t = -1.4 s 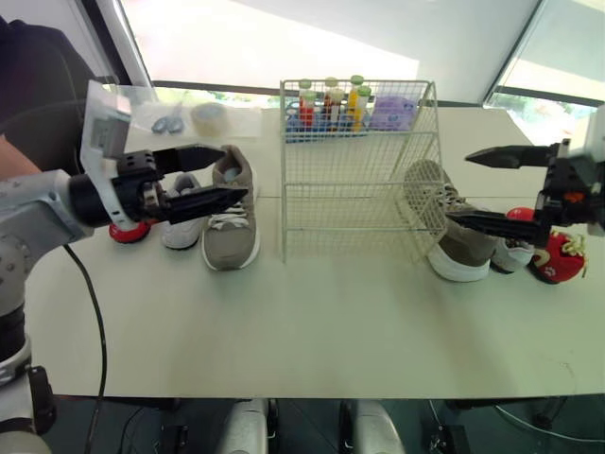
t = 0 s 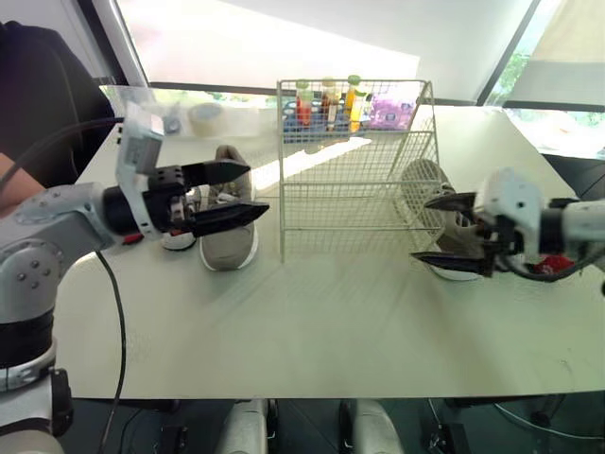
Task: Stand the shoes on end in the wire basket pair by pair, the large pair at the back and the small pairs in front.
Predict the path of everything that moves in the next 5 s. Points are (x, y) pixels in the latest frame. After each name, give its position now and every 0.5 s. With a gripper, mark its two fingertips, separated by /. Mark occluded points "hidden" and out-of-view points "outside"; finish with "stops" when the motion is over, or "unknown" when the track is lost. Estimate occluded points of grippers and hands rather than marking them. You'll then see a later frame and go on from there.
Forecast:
white wire basket: (359, 170) (356, 174) (352, 178) (349, 181) (351, 180) (351, 180) (349, 181) (348, 181) (346, 179) stops
large grey sneaker: (446, 220) (447, 220) (447, 220) (448, 220) (450, 221) (449, 221) (446, 220) (445, 220) (445, 215) (460, 93) (423, 54)
left gripper: (251, 168)/(270, 206) (254, 168)/(273, 207) (256, 168)/(276, 208) (259, 167)/(278, 209) (261, 167)/(280, 209) (269, 166)/(288, 207) (277, 164)/(295, 205) (274, 167)/(291, 209) (271, 166)/(288, 208) (256, 131)/(277, 166) (243, 110)/(262, 131)
right gripper: (423, 205)/(409, 254) (407, 220)/(396, 255) (391, 234)/(383, 256) (381, 235)/(374, 250) (396, 178)/(383, 218) (427, 172)/(413, 209) (461, 216)/(452, 229) (464, 226)/(460, 238) (465, 224)/(464, 234) (509, 90)/(506, 100) (491, 42)/(486, 56)

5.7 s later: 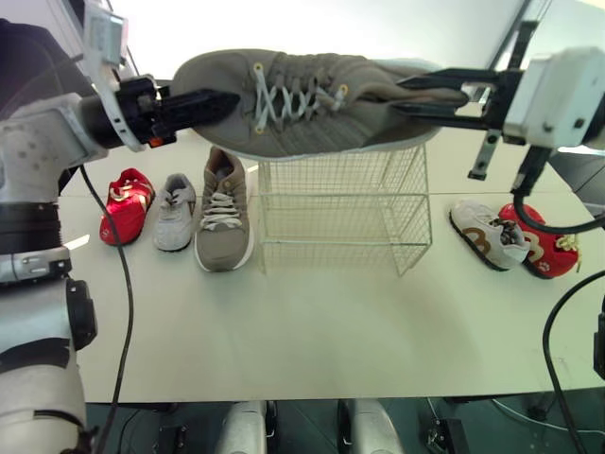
large grey sneaker: (317, 103) (331, 104) (354, 52) (354, 59) (339, 52) (374, 36) (405, 51) (399, 90) (391, 107) (387, 112) (391, 114)
left gripper: (229, 98)/(240, 98) (242, 106)/(253, 108) (248, 78)/(258, 74) (254, 91)/(265, 88) (250, 93)/(266, 99) (242, 114)/(262, 130) (238, 128)/(259, 146) (244, 131)/(266, 150) (222, 128)/(250, 144) (182, 118)/(217, 131) (192, 141)/(225, 151)
right gripper: (396, 82)/(390, 106) (435, 24)/(405, 102) (426, 129)/(411, 138) (388, 61)/(377, 55) (380, 32)/(371, 26) (419, 9)/(410, 7) (431, 23)/(410, 44) (415, 63)/(391, 106) (423, 77)/(402, 128) (442, 70)/(421, 130) (408, 79)/(385, 147)

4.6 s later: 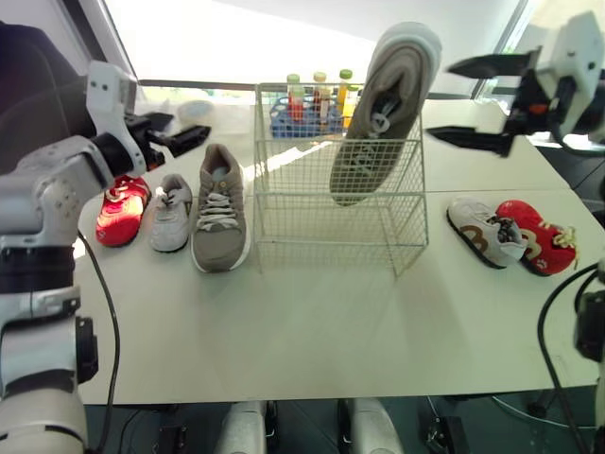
white wire basket: (340, 178) (346, 178) (350, 177) (353, 176) stops
large grey sneaker: (386, 113) (392, 114) (397, 114) (401, 113) (406, 114) stops
large grey sneaker: (221, 210) (225, 208) (223, 168) (216, 102) (247, 30) (299, 20) (325, 36) (335, 40) (336, 43) (327, 47) (331, 70)
small white shoe: (486, 233) (491, 235) (495, 237) stops
small white shoe: (171, 213) (176, 209) (179, 207) stops
left gripper: (174, 116)/(211, 129) (196, 147)/(228, 156) (196, 117)/(227, 124) (181, 47)/(212, 52) outside outside outside outside (302, 9)/(340, 3) (294, 14)/(332, 7) (301, 36)/(336, 40)
right gripper: (446, 69)/(424, 131) (398, 82)/(375, 151) (380, 87)/(356, 160) (382, 86)/(357, 159) (383, 84)/(356, 156) (386, 85)/(357, 157) (390, 88)/(359, 160) stops

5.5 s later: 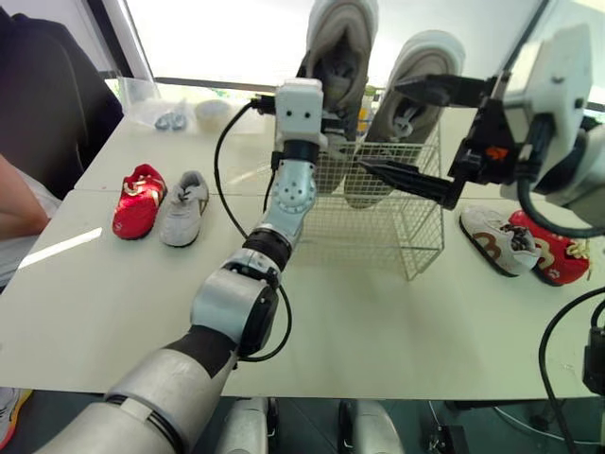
white wire basket: (356, 179) (349, 182) (344, 184) stops
large grey sneaker: (405, 118) (399, 122) stops
large grey sneaker: (335, 93) (328, 107) (323, 115) stops
small white shoe: (499, 240) (494, 238) (491, 236) (490, 236) (488, 235) (511, 163) (484, 65) (357, 108) (332, 130) (320, 104) (331, 84)
left gripper: (307, 59)/(340, 74) (282, 94)/(321, 110) (266, 122)/(302, 141) (269, 146)/(292, 171) (277, 165)/(298, 196) (277, 157)/(298, 185) (275, 122)/(293, 140) (279, 95)/(294, 110) (283, 117)/(296, 124) (271, 99)/(282, 98) (279, 87)/(289, 84)
right gripper: (393, 86)/(358, 163) (399, 88)/(364, 159) (452, 120)/(412, 171) (517, 192)/(483, 216) (499, 228)/(486, 247) (516, 167)/(504, 182) (497, 83)/(479, 103) (392, 107)/(379, 140) (371, 120)/(362, 157) (428, 117)/(406, 145) (380, 90)/(363, 97)

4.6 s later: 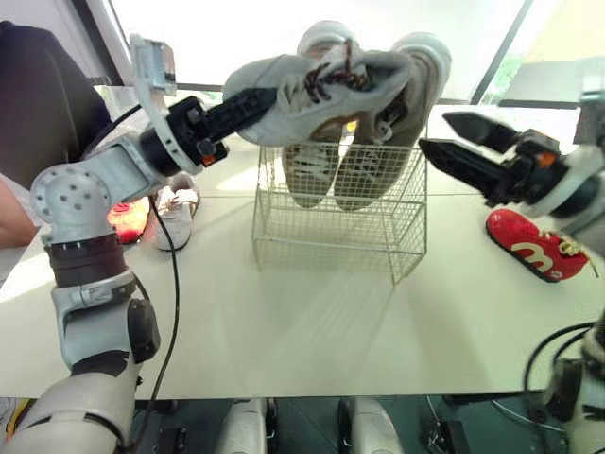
small white shoe: (318, 96) (335, 81) (329, 78) (374, 110) (392, 146) (381, 176) (376, 187) (381, 187) stops
small white shoe: (177, 213) (177, 213) (177, 213) (173, 213) (172, 213) (173, 213) (173, 213) (174, 212) (174, 212) (173, 210) (210, 156)
left gripper: (268, 93)/(278, 91) (282, 85)/(292, 82) (279, 87)/(290, 84) (258, 115)/(277, 126) (248, 130)/(270, 147) (250, 134)/(271, 152) (215, 142)/(242, 156) (174, 166)/(202, 168) (176, 186)/(196, 189) (171, 191)/(184, 194) (197, 135)/(217, 132)
right gripper: (442, 115)/(418, 142) (364, 83)/(349, 86) (357, 76)/(346, 81) (392, 101)/(382, 111) (404, 134)/(394, 148) (398, 159)/(386, 191) (421, 134)/(403, 186) (416, 107)/(395, 175) (394, 112)/(375, 183) (395, 117)/(374, 187) (392, 119)/(371, 187)

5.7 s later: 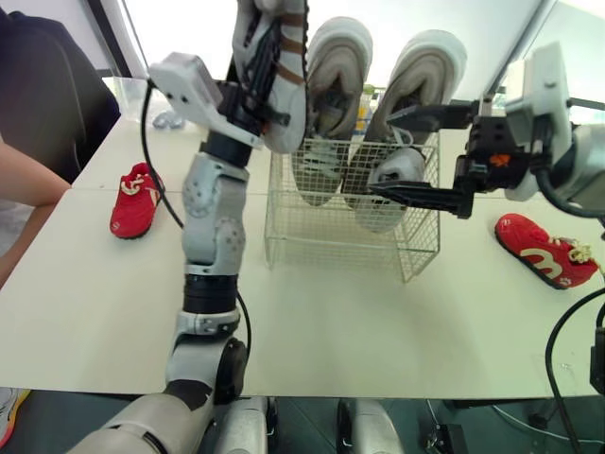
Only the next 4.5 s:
large grey sneaker: (331, 112) (334, 112) (338, 119) (339, 119) (340, 119) (341, 118) (341, 118) (341, 117) (340, 116) (324, 114)
small white shoe: (274, 61) (307, 109) (314, 135) (320, 136) (325, 137) (331, 138) (327, 149) (323, 159) (320, 169) (303, 171)
left gripper: (244, 38)/(280, 23) (284, 91)/(316, 90) (298, 117)/(327, 121) (303, 118)/(333, 123) (309, 118)/(340, 124) (314, 118)/(346, 126) (306, 124)/(344, 136) (299, 130)/(342, 147) (291, 136)/(340, 157) (262, 139)/(308, 157)
right gripper: (386, 121)/(366, 187) (386, 123)/(368, 192) (393, 122)/(374, 194) (390, 120)/(372, 193) (387, 118)/(369, 193) (384, 116)/(366, 192) (384, 119)/(366, 194) (385, 121)/(365, 195) (386, 123)/(365, 197) (381, 128)/(361, 199)

